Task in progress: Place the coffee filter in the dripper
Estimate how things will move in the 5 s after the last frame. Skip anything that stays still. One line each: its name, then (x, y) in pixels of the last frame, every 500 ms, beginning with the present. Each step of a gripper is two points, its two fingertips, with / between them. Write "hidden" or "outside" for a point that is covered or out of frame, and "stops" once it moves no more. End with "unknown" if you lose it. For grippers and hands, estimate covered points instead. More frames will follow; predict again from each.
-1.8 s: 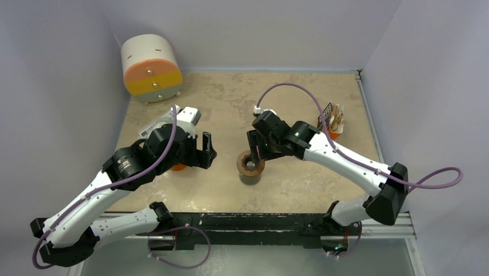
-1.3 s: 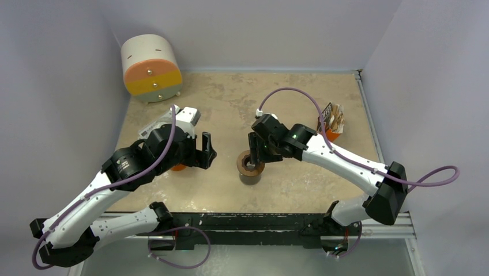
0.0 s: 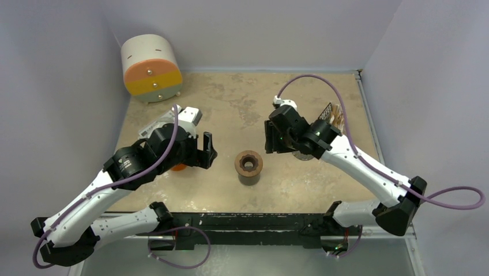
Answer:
ribbed glass dripper cone: (304, 149) (304, 149) (304, 149) (304, 149) (304, 149) (304, 149) (302, 149) (298, 137) (283, 122) (260, 124) (247, 124)
robot's left gripper: (194, 147)/(216, 153) (194, 146)/(216, 153) (194, 146)/(216, 154) (194, 146)/(215, 154) (194, 146)/(216, 154) (195, 146)/(216, 154) (194, 146)/(216, 154) (194, 147)/(216, 155) (204, 150)/(224, 156) (225, 151)/(240, 154) (230, 144)/(242, 146)
robot's right gripper: (267, 146)/(281, 145) (296, 138)/(311, 138) (303, 137)/(317, 139) (302, 136)/(316, 139) (302, 137)/(314, 139) (303, 140)/(312, 141) (303, 140)/(310, 142) (302, 133)/(309, 134) (296, 115)/(302, 116) (267, 121)/(272, 121) (262, 117)/(265, 116)

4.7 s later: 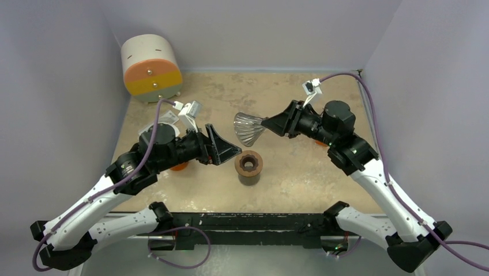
ribbed glass dripper cone: (249, 128) (246, 124) (246, 126) (248, 128) (245, 133) (244, 141) (250, 150) (252, 160) (252, 157) (250, 158) (248, 162)
robot's left gripper: (227, 147)/(241, 149) (234, 139)/(243, 141) (242, 135)/(245, 135) (245, 135)/(246, 135) (241, 140)/(241, 140) (239, 146)/(240, 146) (247, 165)/(248, 166) (246, 171)/(246, 172) (245, 172)/(245, 174) (239, 172)/(239, 174) (236, 173)/(236, 174)
robot's right gripper: (263, 121)/(267, 121) (261, 117)/(264, 116) (262, 117)/(265, 117) (263, 117)/(265, 117) (262, 121)/(269, 121) (264, 121)/(276, 118) (264, 121)/(279, 117) (261, 130)/(272, 127) (256, 137)/(264, 136) (252, 150)/(258, 148) (249, 159)/(254, 157)

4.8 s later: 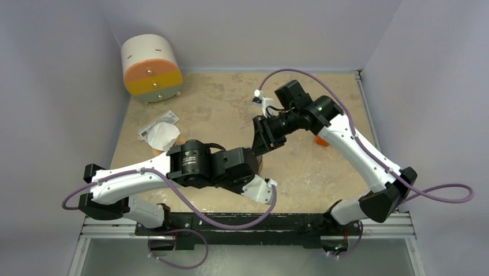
ribbed glass dripper cone: (248, 161) (248, 163) (247, 164) (249, 165) (253, 160) (258, 152) (263, 141) (256, 136) (245, 139) (243, 141) (246, 145)
robot's left gripper: (237, 173)/(236, 175) (235, 174)/(234, 176) (234, 175)/(233, 177) (236, 172)/(233, 178) (241, 163)/(235, 180) (242, 136)/(247, 168) (231, 119)/(249, 139) (224, 125)/(244, 129) (226, 143)/(241, 141) (229, 145)/(233, 144) (233, 147)/(234, 147)
robot's right gripper: (251, 156)/(256, 154) (248, 162)/(252, 160) (250, 162)/(251, 162) (251, 162)/(252, 162) (258, 157)/(258, 157) (266, 146)/(266, 146) (273, 137)/(274, 137) (267, 130)/(268, 130) (255, 136)/(256, 136) (254, 139)/(255, 139) (256, 144)/(257, 144)

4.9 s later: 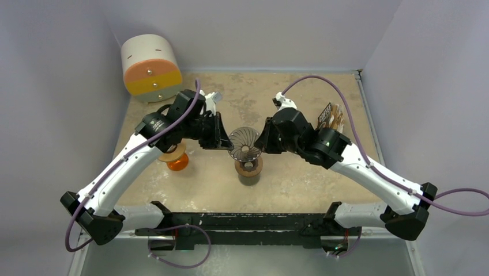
ribbed glass dripper cone: (245, 144) (249, 151) (250, 155) (250, 157) (248, 159) stops
robot's left gripper: (232, 147)/(233, 147) (236, 154)/(237, 154) (238, 158)/(239, 158) (237, 159)/(238, 159) stops
robot's right gripper: (256, 143)/(256, 143) (260, 151)/(261, 151) (261, 157)/(262, 157) (260, 159)/(261, 159) (259, 160)/(260, 160) (259, 162)/(260, 162) (259, 163)/(260, 163) (258, 162)/(258, 163) (258, 162)/(258, 162) (255, 161)/(256, 161) (255, 163)/(260, 164)

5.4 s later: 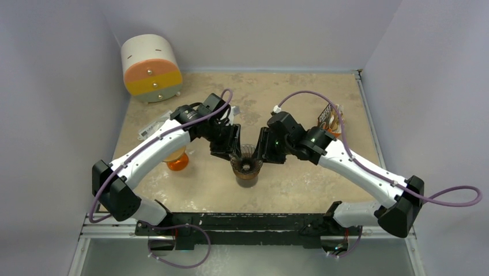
robot's left gripper: (231, 159)/(241, 159) (223, 151)/(240, 153) (212, 140)/(234, 145) (210, 142)/(232, 148) (208, 144)/(230, 152) stops
robot's right gripper: (253, 157)/(263, 159) (261, 144)/(281, 146) (283, 130)/(308, 130) (310, 117)/(334, 118) (325, 113)/(337, 115) (334, 115)/(339, 117) (340, 116)/(342, 117) (344, 116)/(345, 117) (342, 118)/(344, 119) stops

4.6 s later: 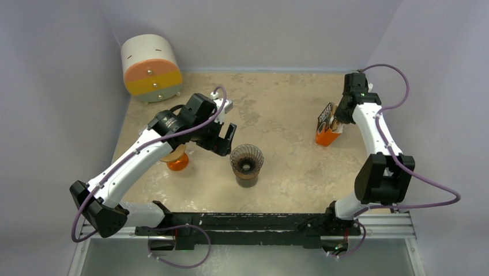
white paper coffee filter: (337, 121) (336, 119) (335, 116) (336, 111) (335, 97) (307, 87) (284, 91) (264, 96) (255, 104) (252, 115) (247, 122)
robot's left gripper: (209, 141)/(230, 152) (209, 141)/(230, 151) (209, 142)/(230, 152) (209, 142)/(230, 152) (208, 138)/(230, 148) (213, 133)/(235, 142) (228, 133)/(245, 140) (236, 131)/(245, 137) (245, 124)/(244, 130) (253, 122)/(245, 128) (251, 127)/(247, 129)
robot's right gripper: (342, 121)/(342, 121) (341, 119)/(341, 119) (342, 112)/(342, 112) (347, 99)/(347, 99) (342, 90)/(342, 90) (317, 83)/(317, 83) (282, 91)/(282, 91) (278, 97)/(278, 97) (272, 106)/(272, 106) (269, 117)/(269, 117) (273, 125)/(273, 125)

